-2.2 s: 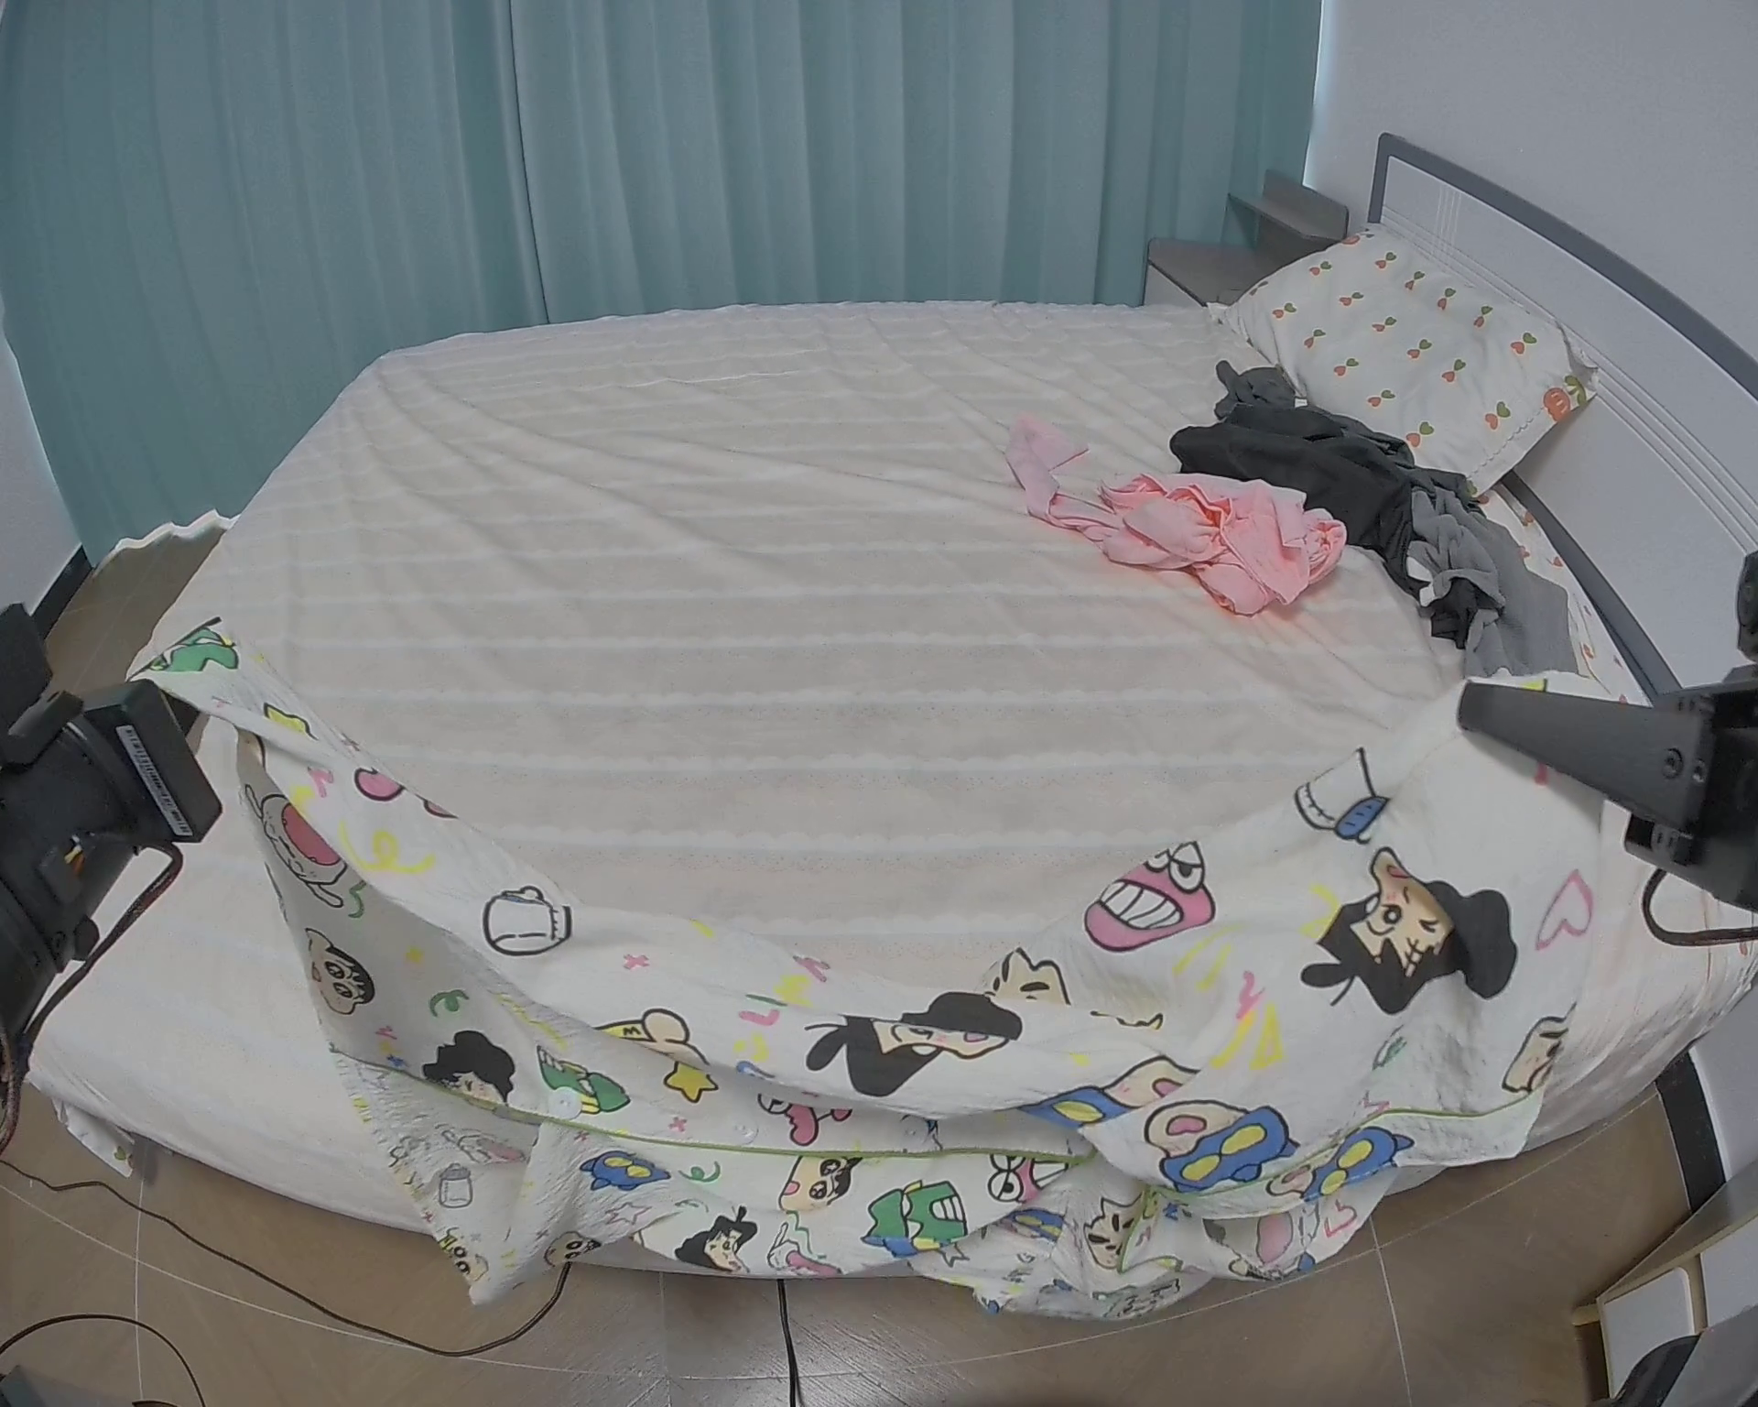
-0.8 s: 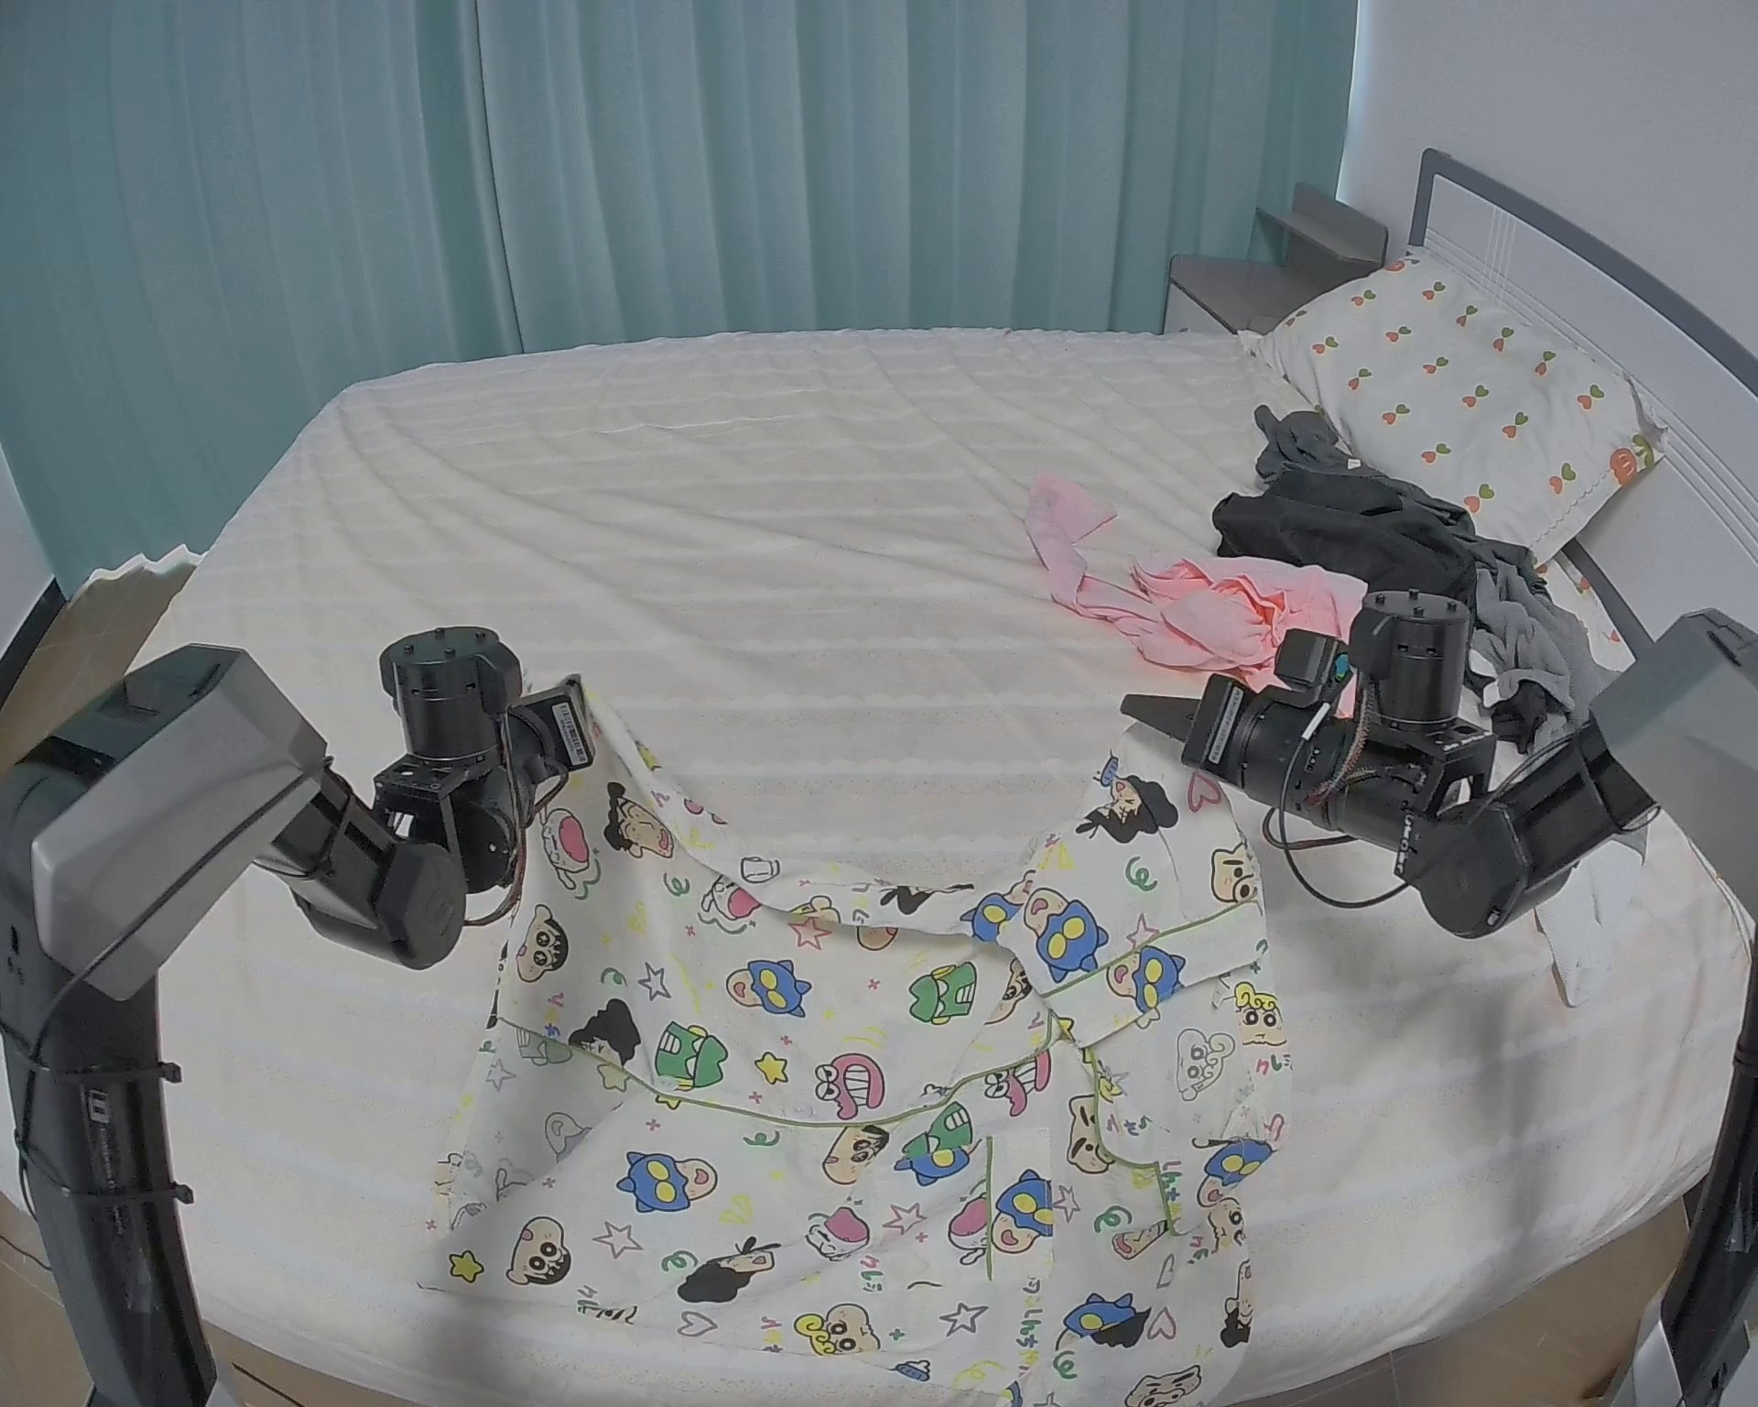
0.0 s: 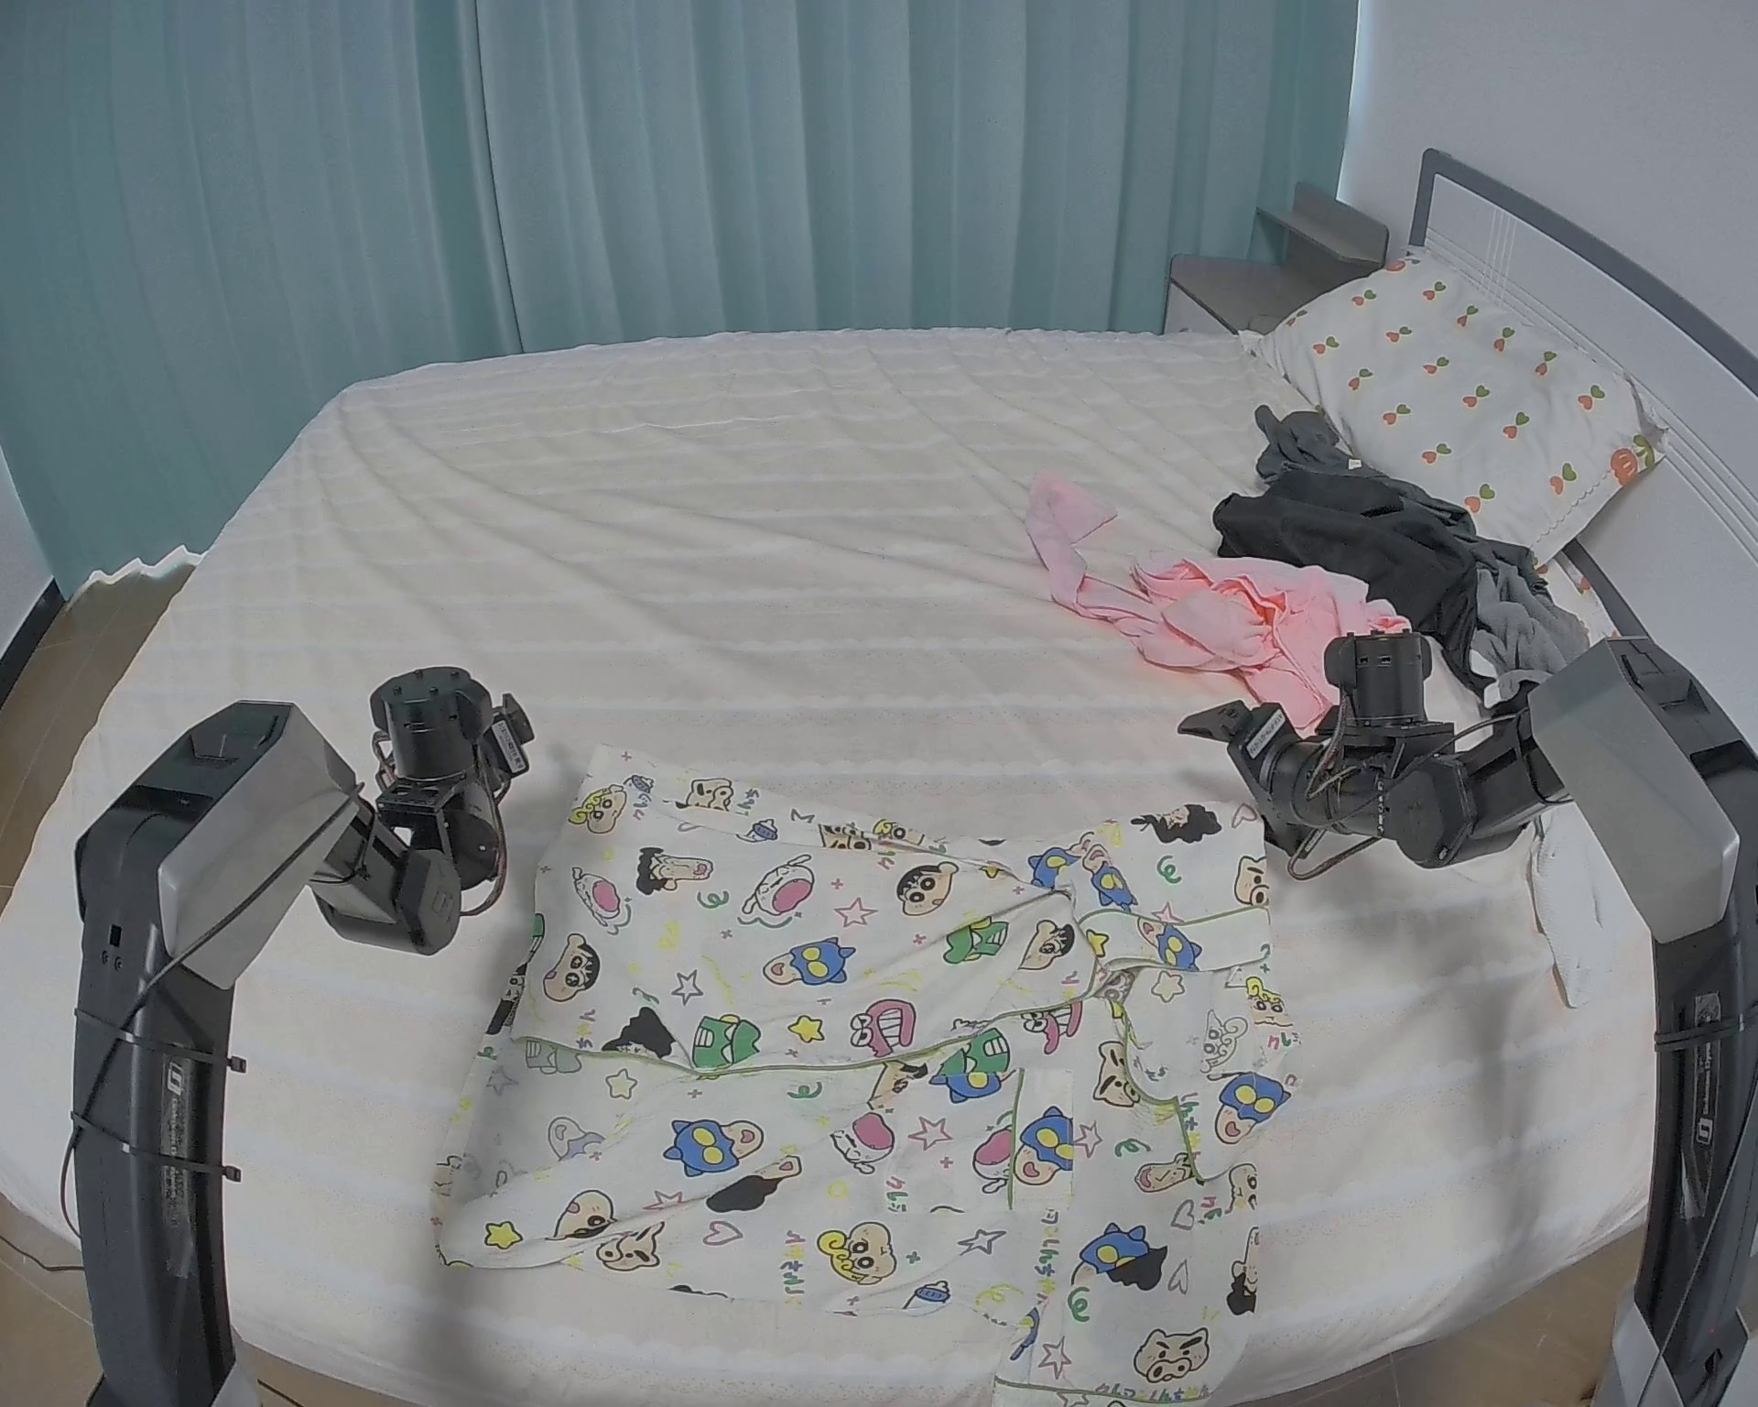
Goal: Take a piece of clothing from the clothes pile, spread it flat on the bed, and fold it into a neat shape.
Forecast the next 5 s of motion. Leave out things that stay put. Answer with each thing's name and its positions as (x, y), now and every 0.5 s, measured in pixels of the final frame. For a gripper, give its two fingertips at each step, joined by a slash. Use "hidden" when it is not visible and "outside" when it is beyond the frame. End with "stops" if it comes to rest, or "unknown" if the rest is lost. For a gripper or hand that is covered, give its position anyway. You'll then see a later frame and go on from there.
robot's left gripper: (404, 752)/(501, 707) (386, 815)/(473, 747) (432, 949)/(480, 838) (444, 975)/(473, 851) (446, 988)/(476, 866) (445, 986)/(475, 866) (448, 995)/(479, 875) (451, 1000)/(482, 881) (454, 1001)/(484, 884) (455, 1007)/(487, 890) (474, 1022)/(501, 906)
robot's right gripper: (1186, 732)/(1241, 819) (1256, 756)/(1314, 845) (1250, 769)/(1299, 880) (1138, 858)/(1206, 958) (1103, 851)/(1170, 946) (1093, 625)/(1164, 711) (1093, 647)/(1174, 717) (1101, 768)/(1179, 847) (1093, 730)/(1168, 807) (1134, 645)/(1200, 724) (1238, 833)/(1305, 894)

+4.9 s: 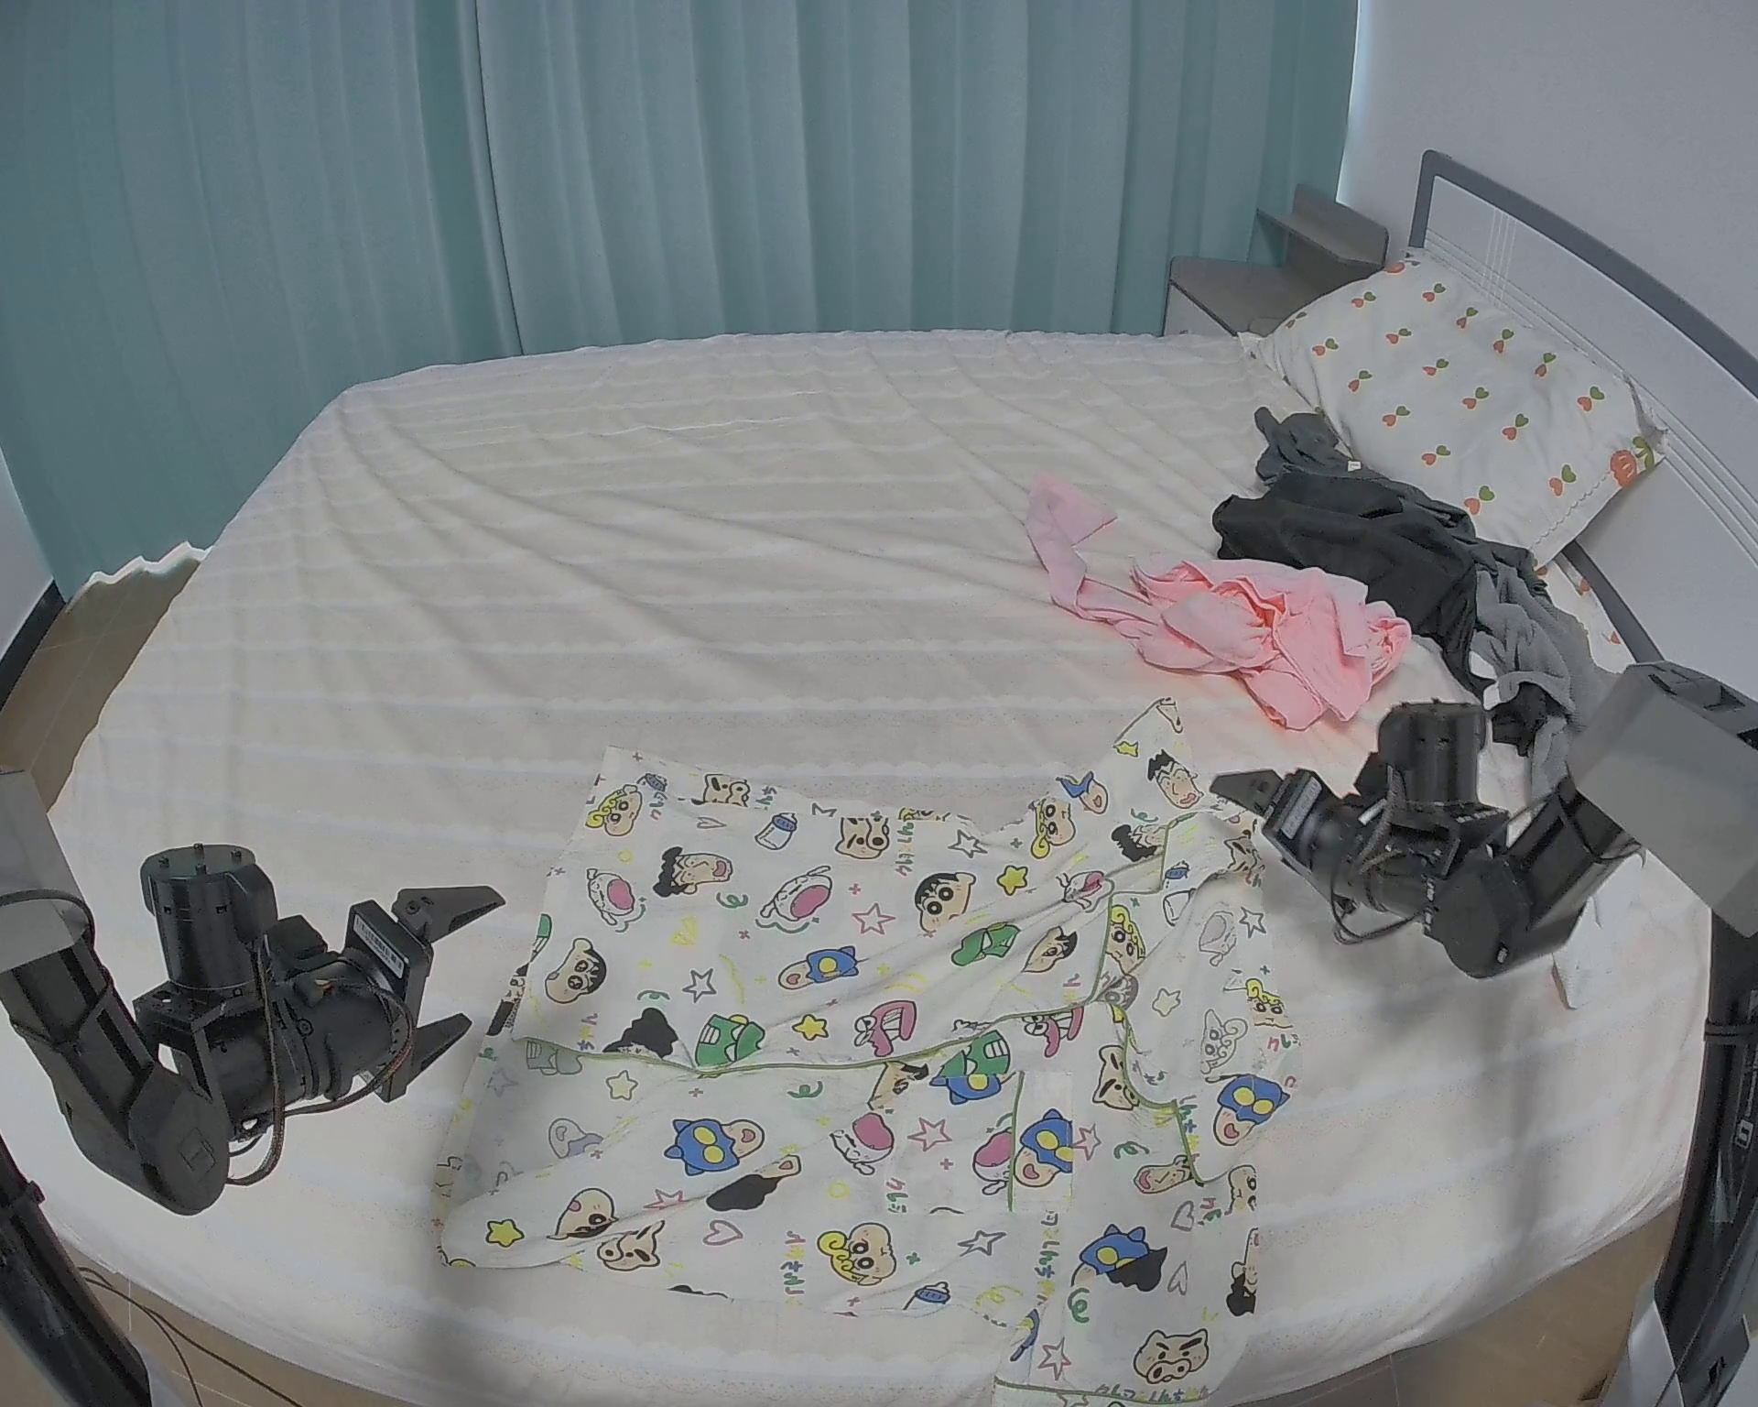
white cartoon-print pajama shirt: (904, 1041) (904, 1041) (904, 1041) (904, 1041) (907, 1041) (924, 1040) (949, 1037) stops
robot's left gripper: (465, 1016)/(495, 900) (497, 1059)/(515, 952) (505, 1095)/(526, 988) (505, 1095)/(526, 988) (505, 1095)/(526, 989) (503, 1095)/(525, 988) (504, 1095)/(526, 989) (496, 1113)/(541, 1029) (530, 1169)/(599, 1100) (543, 1122)/(546, 1119) (519, 1045)/(522, 1042)
robot's right gripper: (1217, 789)/(1284, 857) (1262, 932)/(1316, 976) (1239, 942)/(1291, 983) (1214, 954)/(1262, 989) (1251, 966)/(1254, 968) (1327, 949)/(1329, 952) (1377, 965)/(1379, 967) (1363, 970)/(1406, 1001) (1352, 978)/(1405, 1010) stops

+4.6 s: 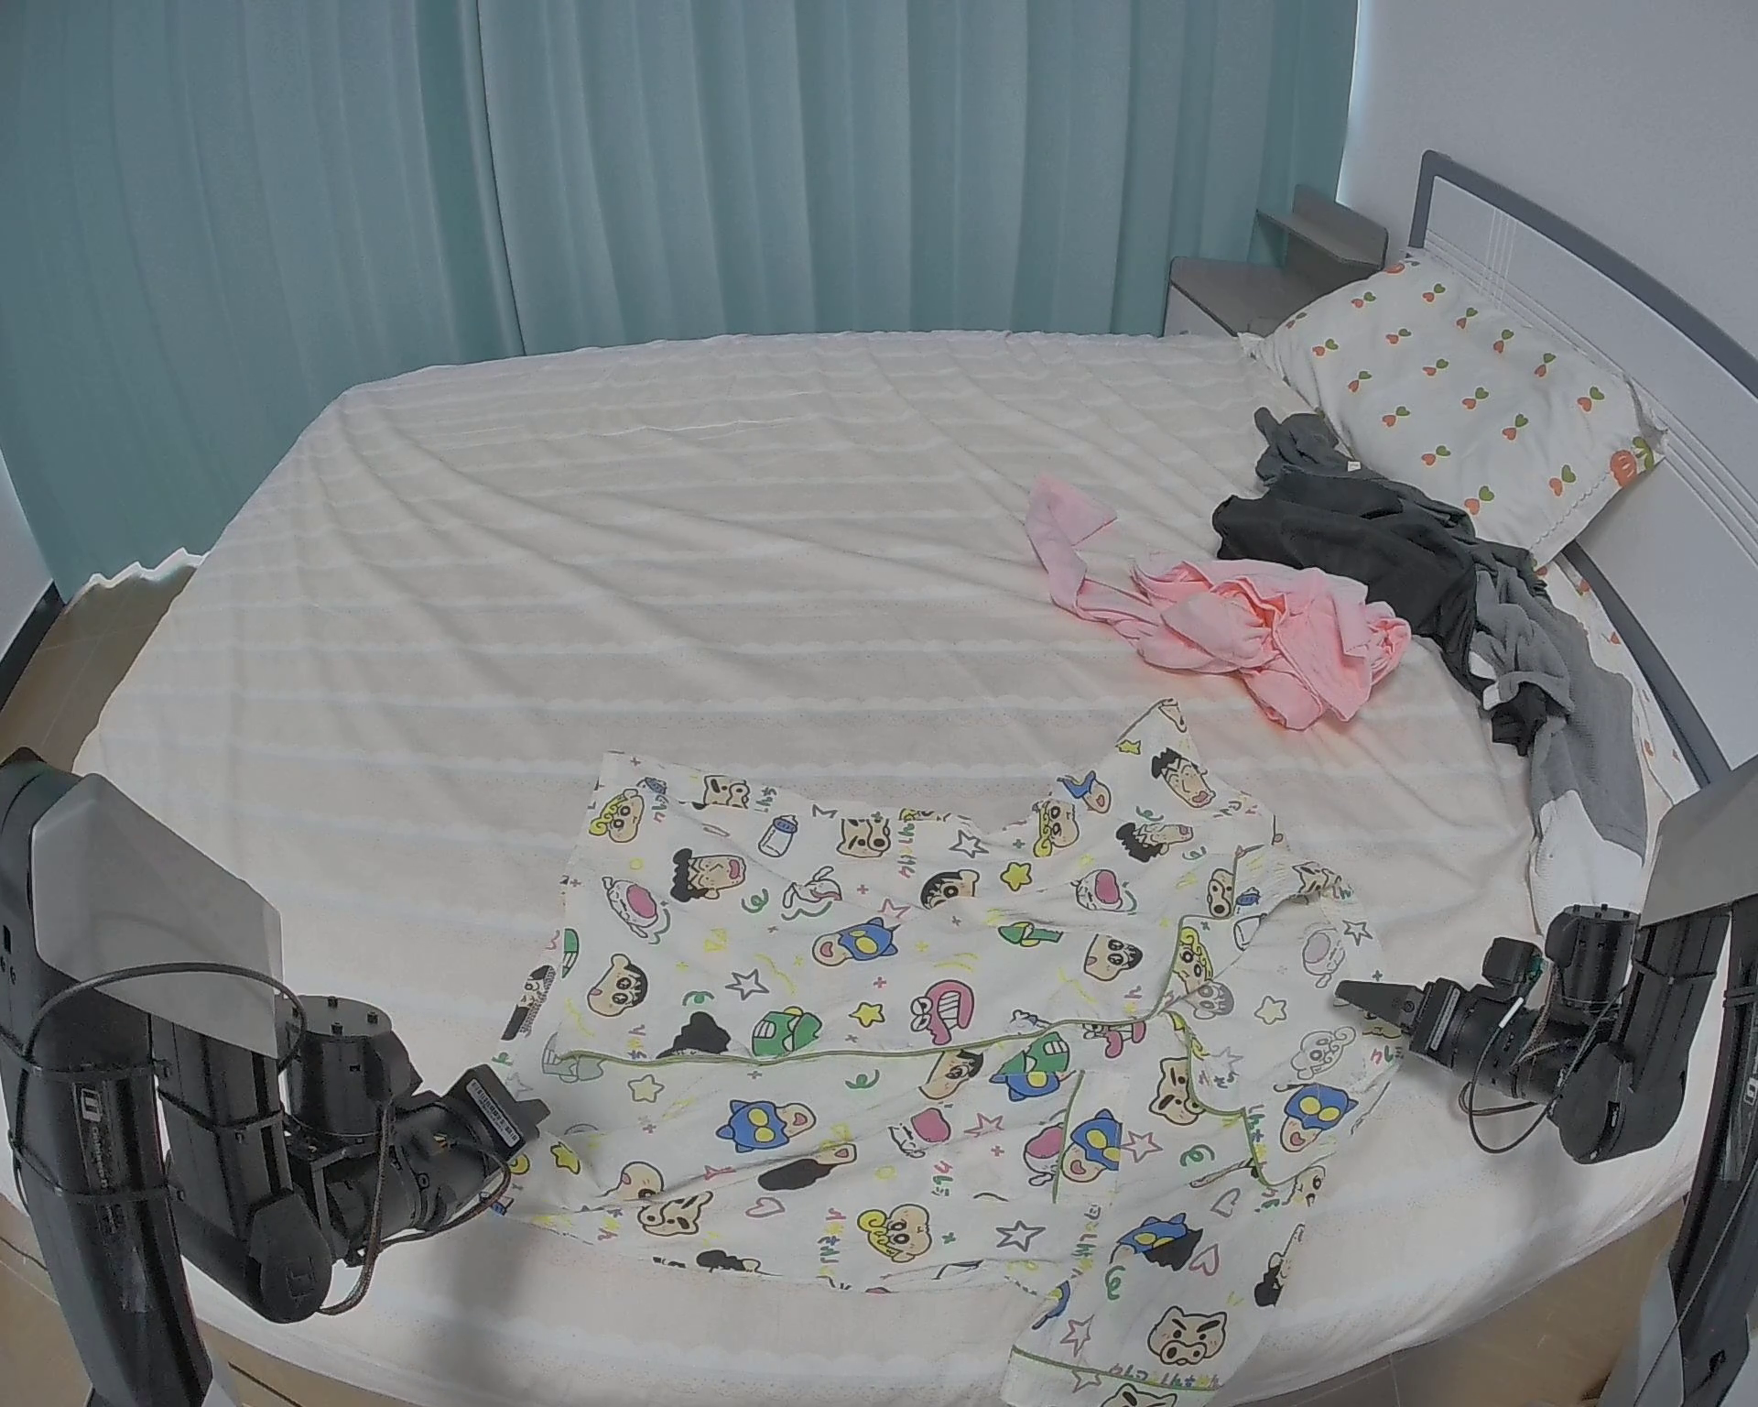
robot's left gripper: (538, 1112)/(541, 1109) (512, 1027)/(515, 1024) (483, 966)/(486, 963) (493, 980)/(498, 976) (455, 1050)/(538, 1017) (470, 1077)/(557, 1096) (495, 1120)/(582, 1145) (513, 1161)/(517, 1162) (484, 1185)/(488, 1186) (475, 1225)/(478, 1226) (450, 1220)/(514, 1239)

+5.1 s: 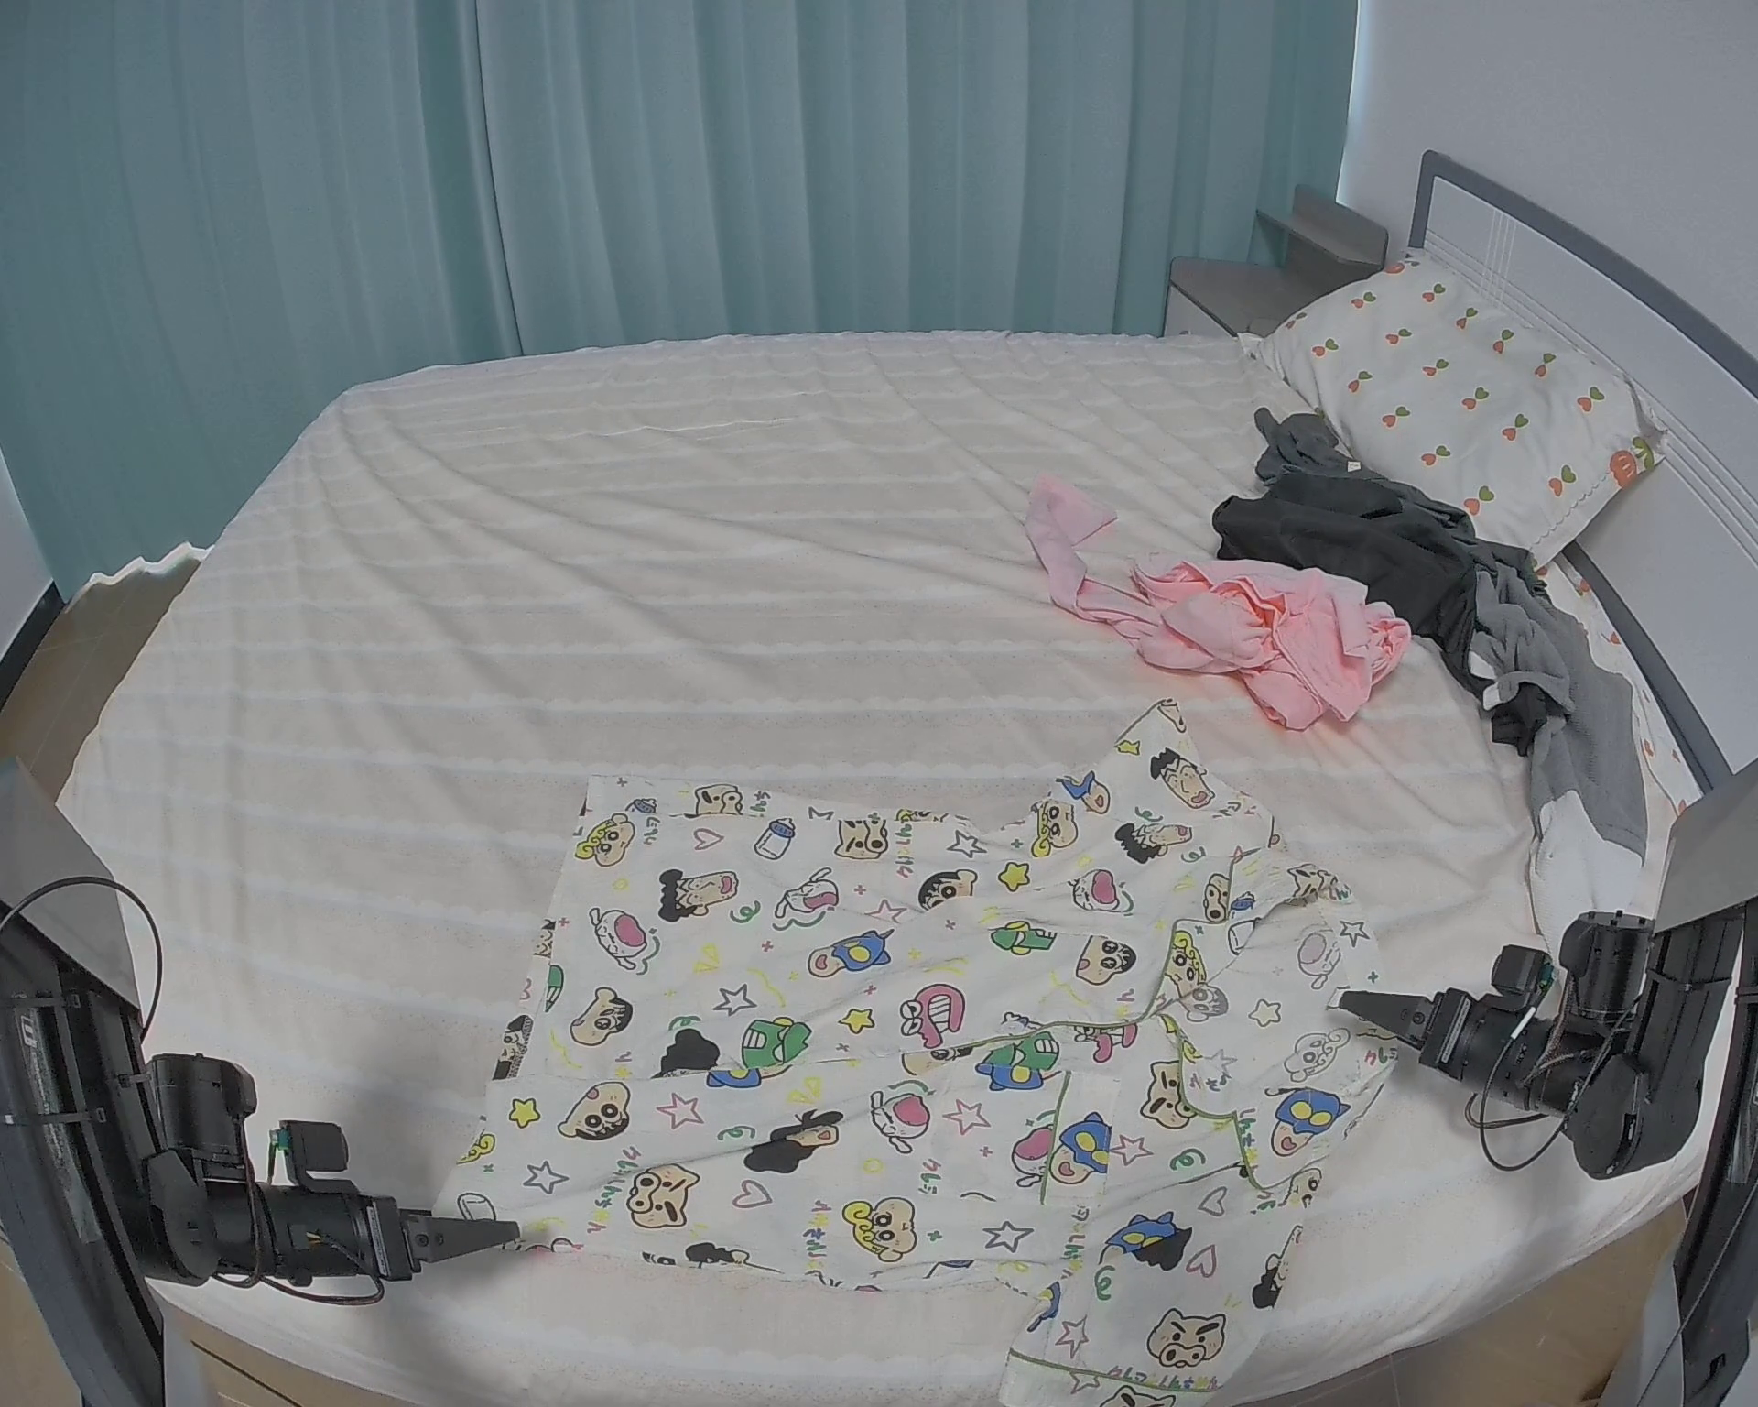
white cartoon-print pajama shirt: (934, 1039) (934, 1011) (926, 918) (926, 907) stops
robot's left gripper: (447, 1222)/(512, 1229) (427, 1194)/(486, 1177) (425, 1192)/(483, 1175) (427, 1193)/(485, 1176) stops
robot's right gripper: (1348, 998)/(1398, 1030) (1317, 1102)/(1379, 1106) (1247, 1174)/(1315, 1165) (1203, 1124)/(1272, 1124) (1203, 1119)/(1276, 1114) (1186, 1110)/(1257, 1109) (1158, 1125)/(1226, 1121) (1213, 1131)/(1216, 1132) (1261, 1152)/(1264, 1153) (1208, 1171)/(1261, 1170) (1146, 1168)/(1228, 1159)

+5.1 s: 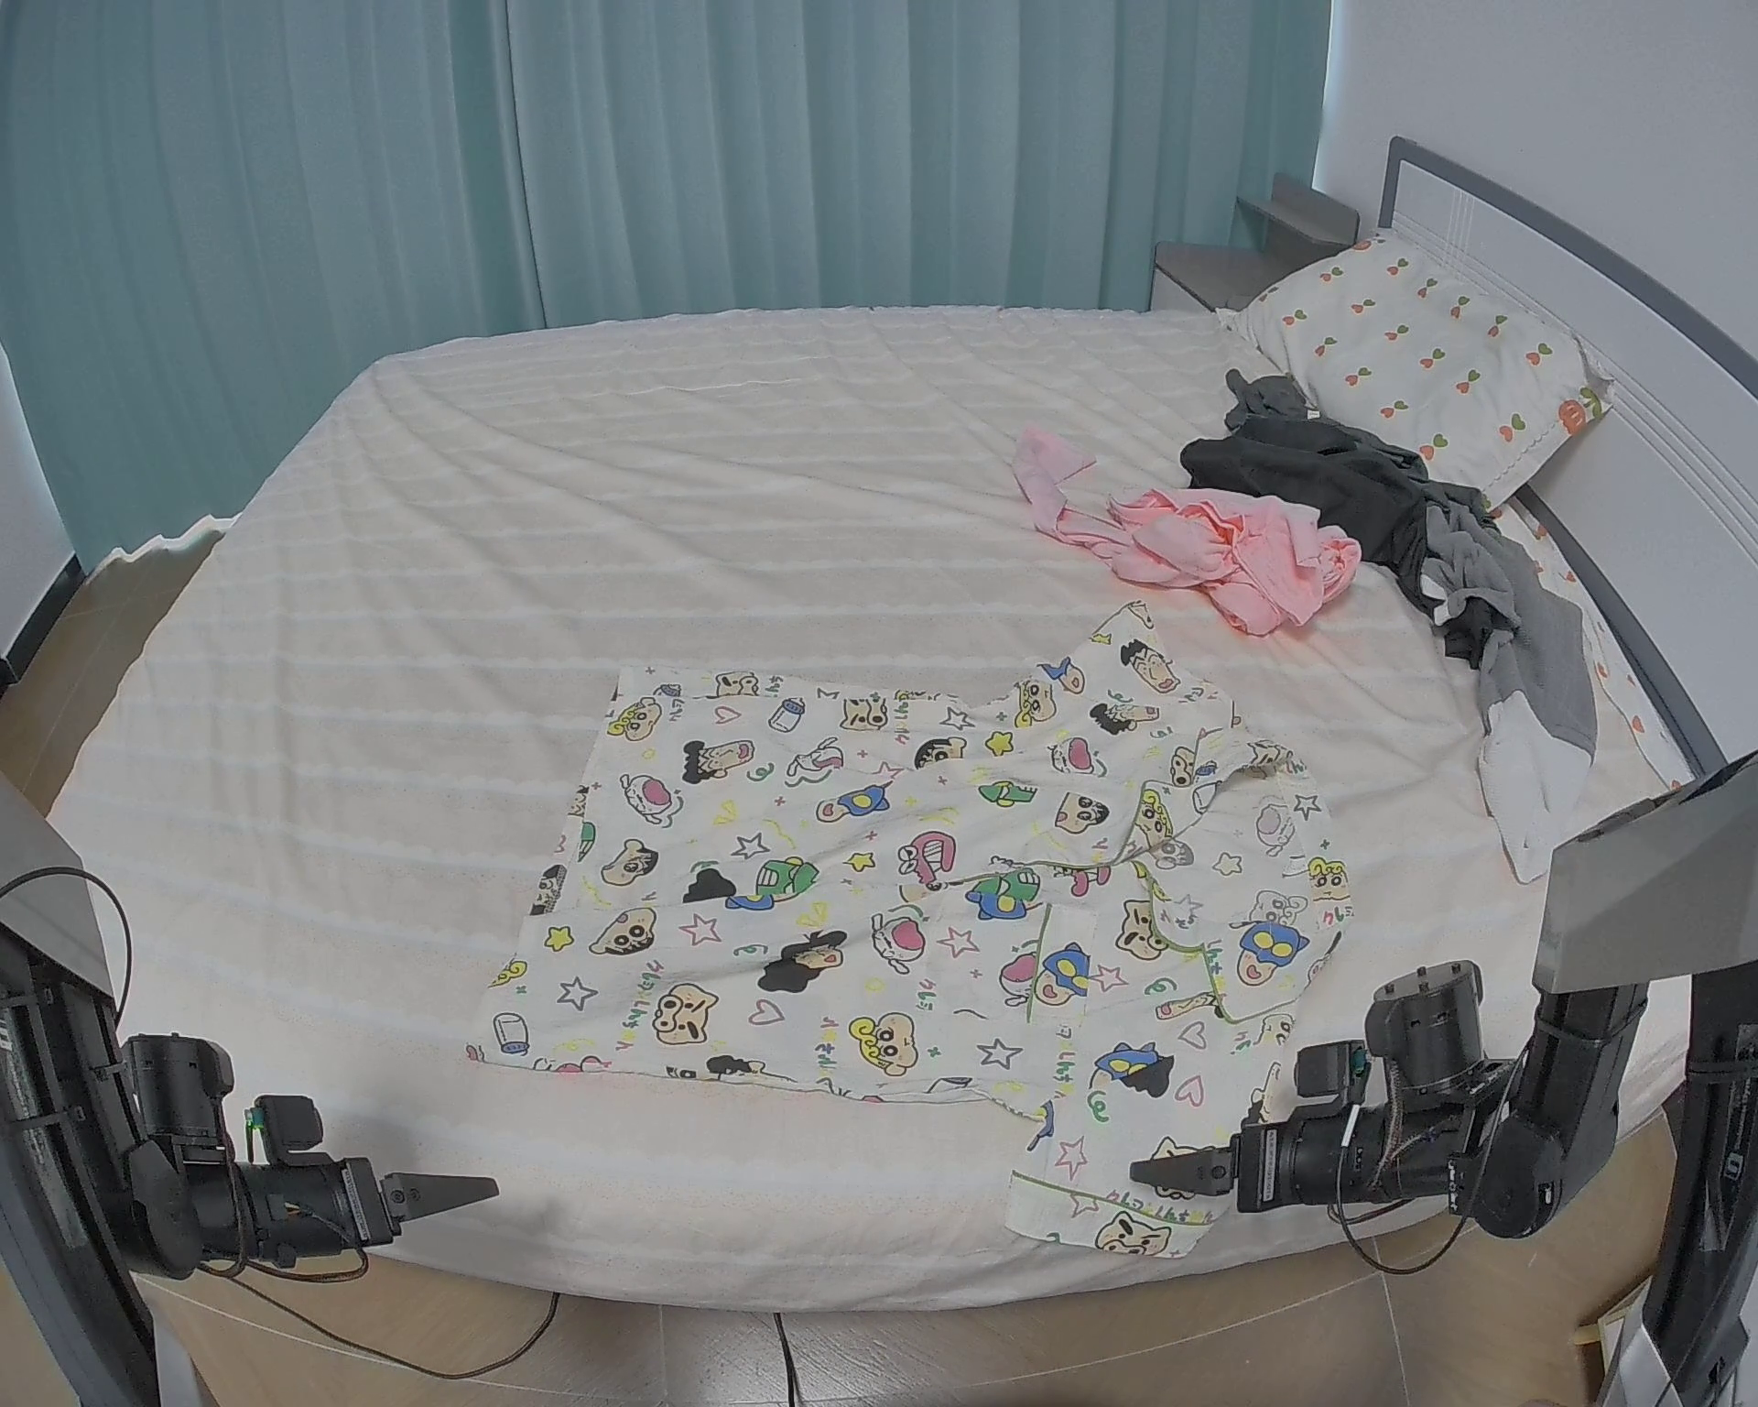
white cartoon-print pajama shirt: (931, 899) (931, 899) (933, 901) (939, 906) (942, 910) (942, 910) (942, 910) (942, 913) (939, 930) (933, 946) (931, 951)
robot's left gripper: (434, 1204)/(491, 1187) (433, 1204)/(491, 1187) (432, 1202)/(490, 1185) (429, 1199)/(490, 1189) (429, 1183)/(498, 1150) (473, 1070)/(564, 1016) (485, 1064)/(577, 1010) (525, 1043)/(529, 1040) (508, 1100)/(513, 1098) (494, 1157)/(500, 1156) (463, 1156)/(531, 1144)
robot's right gripper: (1135, 1168)/(1219, 1157) (1110, 1139)/(1209, 1132) (1177, 1151)/(1182, 1150) (1226, 1186)/(1230, 1185) (1238, 1202)/(1243, 1201) (1238, 1205)/(1243, 1204) (1238, 1209)/(1242, 1207) (1240, 1210)/(1245, 1209) (1246, 1229)/(1250, 1227) (1253, 1261)/(1257, 1259) (1239, 1272)/(1276, 1258)

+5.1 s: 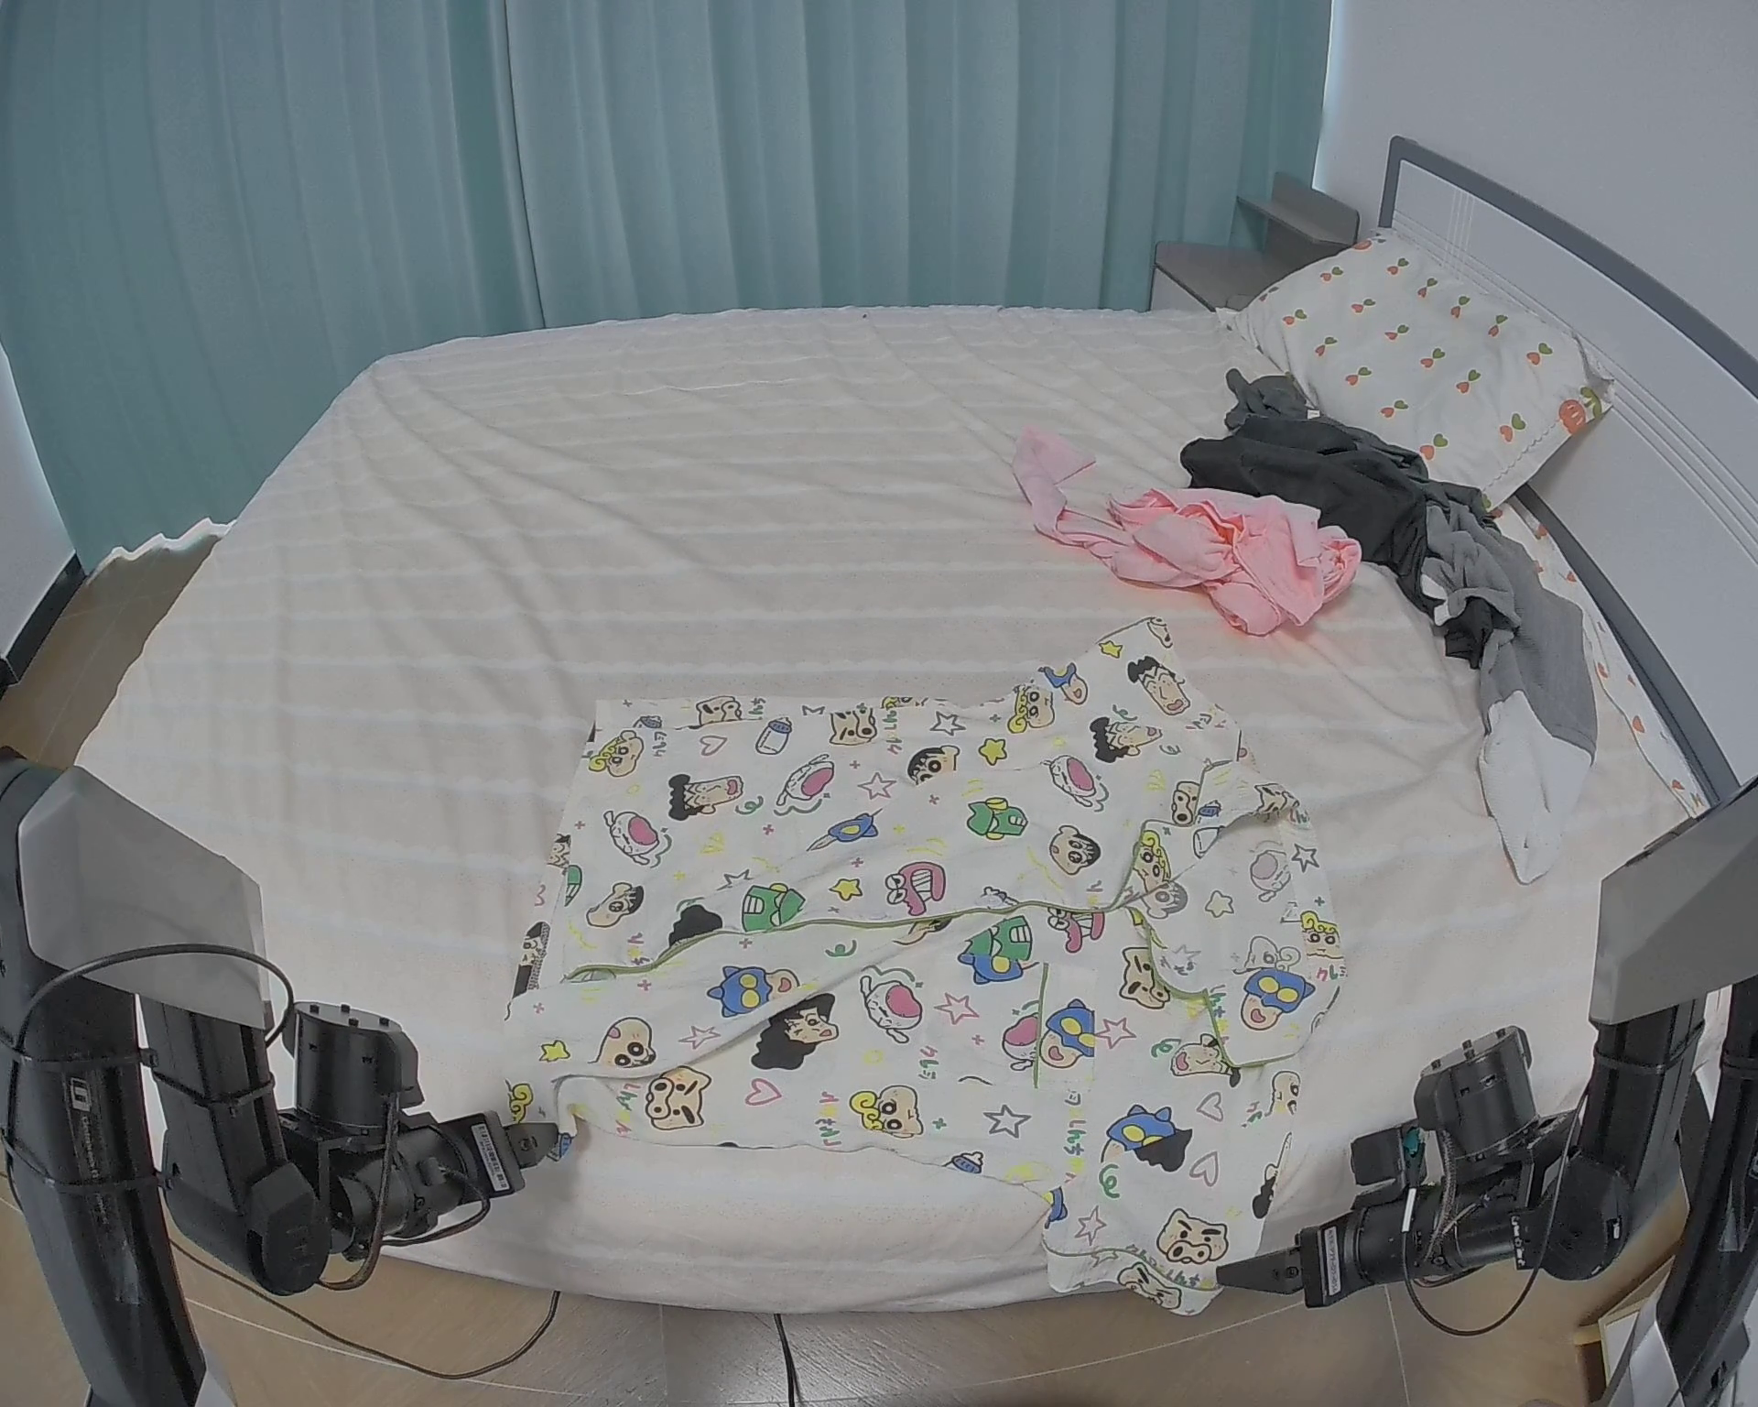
white cartoon-print pajama shirt: (931, 951) (931, 951) (931, 1017) (933, 1060) (934, 1086) stops
robot's left gripper: (448, 1156)/(547, 1133) (444, 1097)/(518, 1028) (456, 955)/(524, 879) (496, 915)/(577, 854) (557, 903)/(646, 856) (558, 918)/(650, 878) (549, 919)/(641, 881) (587, 904)/(591, 902) (567, 875)/(571, 873) (530, 904)/(620, 864) (530, 893)/(623, 853)
robot's right gripper: (1224, 1275)/(1299, 1245) (1271, 1170)/(1365, 1137) (1292, 1121)/(1386, 1088) (1289, 1122)/(1383, 1088) (1283, 1129)/(1378, 1095) (1279, 1135)/(1374, 1101) (1278, 1136)/(1372, 1102) (1277, 1137)/(1371, 1103) (1272, 1144)/(1367, 1109) (1270, 1151)/(1365, 1116) (1267, 1158)/(1362, 1123)

